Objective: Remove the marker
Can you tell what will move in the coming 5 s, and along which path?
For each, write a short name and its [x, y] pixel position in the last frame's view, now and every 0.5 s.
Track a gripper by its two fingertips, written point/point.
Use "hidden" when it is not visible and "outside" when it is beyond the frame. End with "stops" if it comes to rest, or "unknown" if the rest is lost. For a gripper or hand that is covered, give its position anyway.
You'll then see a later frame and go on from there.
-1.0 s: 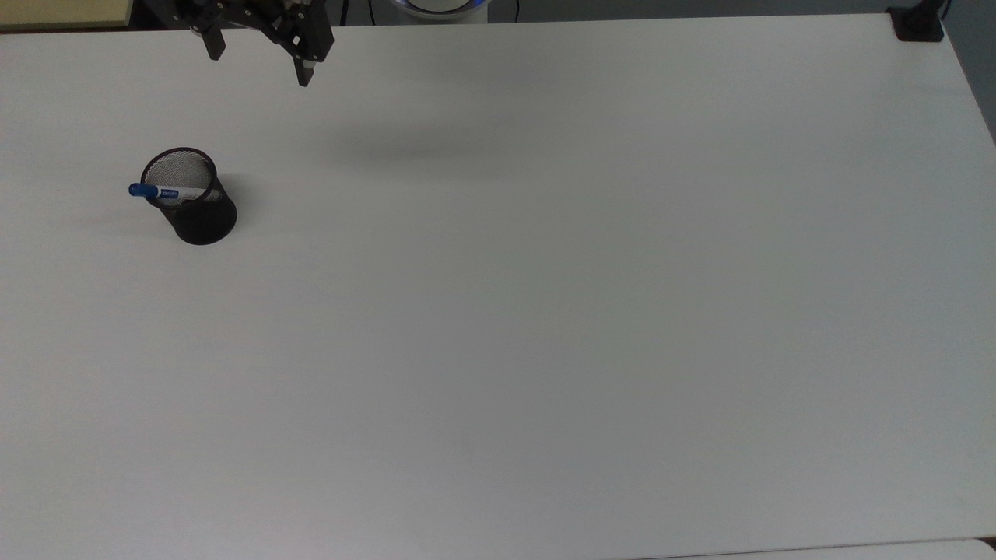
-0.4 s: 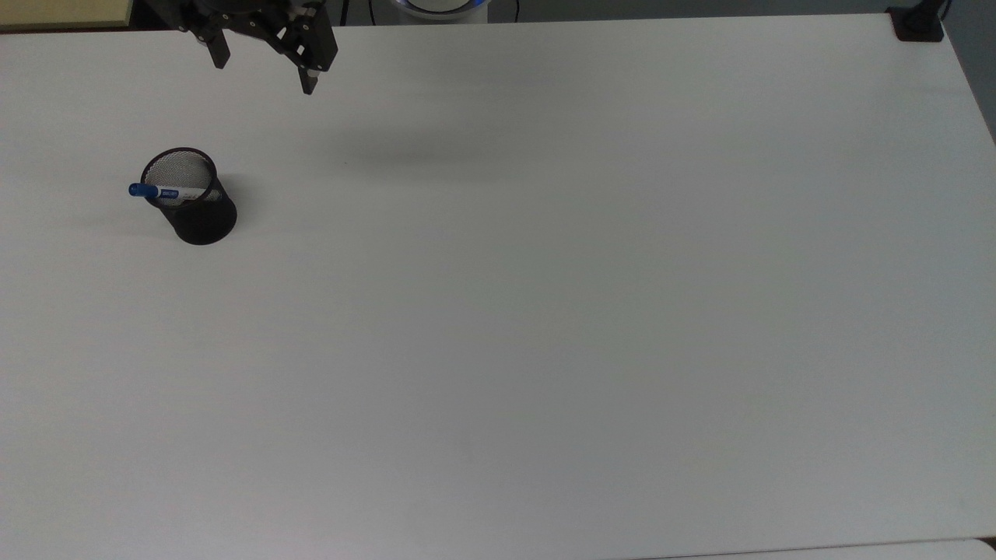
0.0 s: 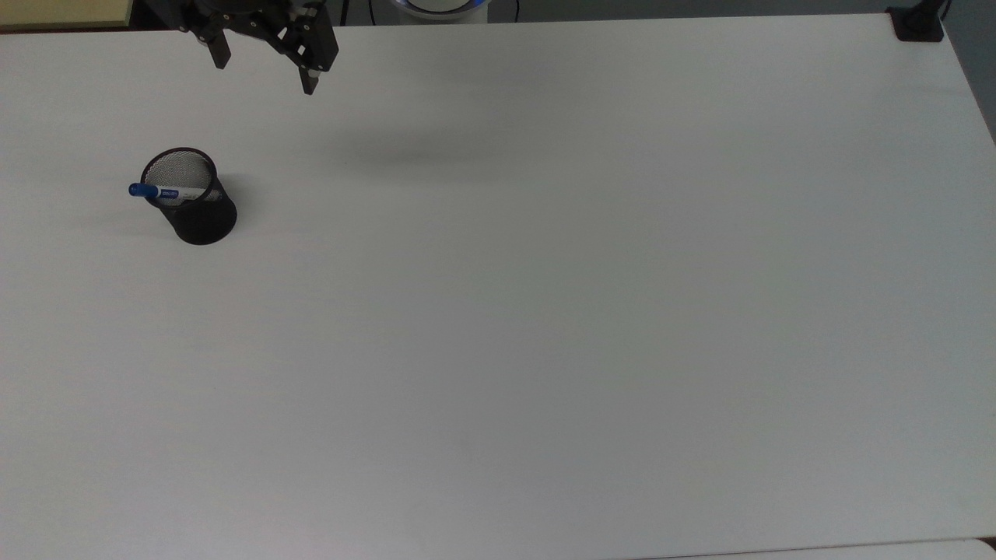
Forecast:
gripper: [228, 65]/[308, 88] [231, 72]/[310, 95] [245, 95]/[323, 116] [278, 137]/[353, 154] [291, 168]/[364, 183] [240, 175]/[313, 192] [151, 152]/[221, 177] [102, 171]/[159, 197] [123, 192]/[164, 211] [134, 199]/[161, 211] [133, 199]/[155, 209]

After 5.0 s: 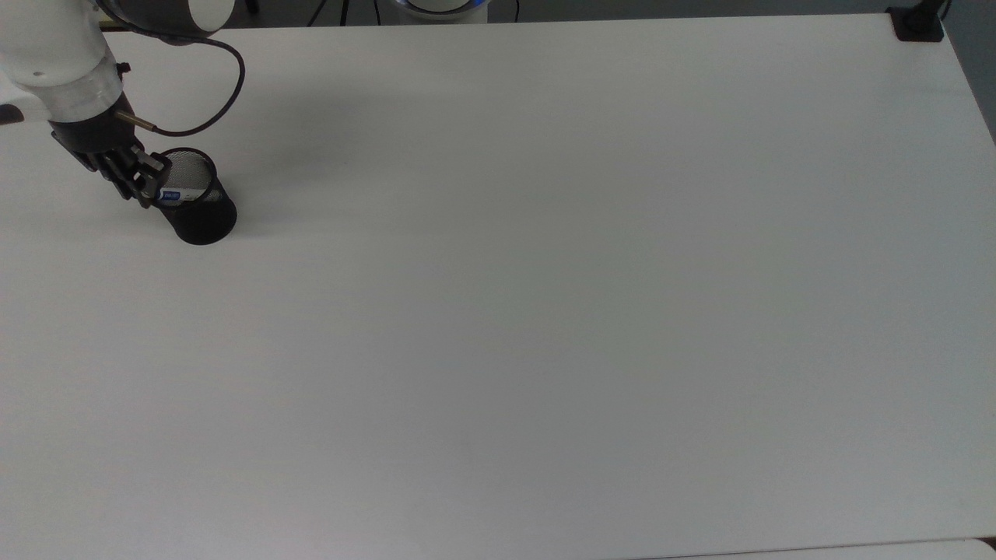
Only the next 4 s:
blue and white marker: [177, 194] [170, 190] [180, 166] [264, 156] [377, 175] [406, 204] [406, 213] stops
gripper: [133, 199]/[152, 208] [130, 196]/[141, 200] [120, 154]/[132, 158] [208, 152]/[222, 155] [380, 198]/[393, 198] [384, 247]/[402, 248] [379, 250]/[419, 255] [323, 157]/[401, 171] [299, 109]/[379, 126]

